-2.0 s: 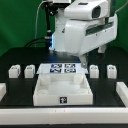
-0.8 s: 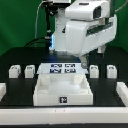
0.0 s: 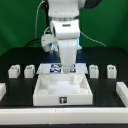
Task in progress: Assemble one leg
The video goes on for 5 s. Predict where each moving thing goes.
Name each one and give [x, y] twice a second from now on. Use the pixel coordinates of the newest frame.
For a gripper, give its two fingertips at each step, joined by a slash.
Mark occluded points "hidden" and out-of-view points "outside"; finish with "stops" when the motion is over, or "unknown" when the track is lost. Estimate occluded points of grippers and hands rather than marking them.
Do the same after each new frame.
white square tabletop: [63, 90] [63, 90] [63, 90] [65, 91] [65, 91] [80, 94] [94, 96] [97, 97] stops
gripper: [68, 70]/[66, 61] [60, 84]/[57, 74] [55, 84]/[54, 75] [54, 80]/[54, 79] [54, 80]/[54, 79] [67, 82]/[67, 81] [81, 84]/[81, 83] [84, 86]/[83, 84] [84, 90]/[83, 81] [85, 91]/[82, 80] [86, 78]/[87, 68]

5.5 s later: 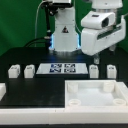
white table leg with tags: [112, 71] [112, 71] [112, 71] [112, 71] [112, 71] [112, 71] [112, 71] [112, 71] [112, 71] [112, 72] [111, 64]
gripper: [98, 63]/[108, 56] [98, 64]/[115, 60] [102, 64]/[120, 61] [101, 65]/[119, 63] [101, 65]/[119, 63] [99, 62]/[116, 60] [105, 61]/[123, 59] [105, 67]/[122, 65] [105, 72]/[122, 69] [108, 73]/[118, 71] [109, 73]/[117, 71]

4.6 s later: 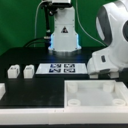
white table leg with tags: [112, 72] [111, 62] [109, 53] [109, 48] [109, 49] [111, 50] [114, 54] [117, 70] [119, 81] [121, 85] [120, 86]
gripper: [109, 73]/[117, 71] [109, 73]/[117, 71] [109, 61]/[117, 59] [106, 46]/[115, 44] [103, 49]/[113, 47] [109, 42]/[120, 40] [108, 44]/[119, 43] [111, 64]/[122, 62] [112, 77]/[123, 75] [115, 78]/[126, 76] [115, 79]/[126, 77]

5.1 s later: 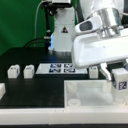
white table leg with tags: [120, 86] [118, 89] [118, 89] [118, 89] [118, 89] [118, 89] [118, 89] [117, 89] [118, 90] [119, 90] [120, 90]
gripper: [115, 79]/[126, 77] [112, 83]/[123, 81] [108, 85]/[126, 81] [105, 85]/outside [106, 80]/outside [112, 76]/outside [109, 82]/outside [104, 87]/outside [112, 83]/[125, 81] [113, 83]/[126, 84] [116, 81]/[124, 86]

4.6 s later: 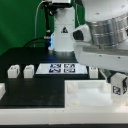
gripper: [114, 83]/[125, 85] [117, 81]/[124, 86] [112, 80]/outside [109, 85]/outside [114, 85]/outside [117, 83]/outside [122, 82]/outside [116, 82]/outside [112, 86]/outside [109, 93]/outside [114, 91]/[127, 89]

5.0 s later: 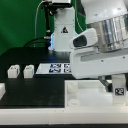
gripper: [114, 91]/[127, 89] [111, 88]/[120, 90] [117, 84]/[120, 88] [113, 81]/outside [110, 84]/outside [115, 85]/outside [118, 83]/[127, 86] [120, 84]/[126, 89] [113, 84]/outside [106, 90]/outside [111, 90]/[125, 88]

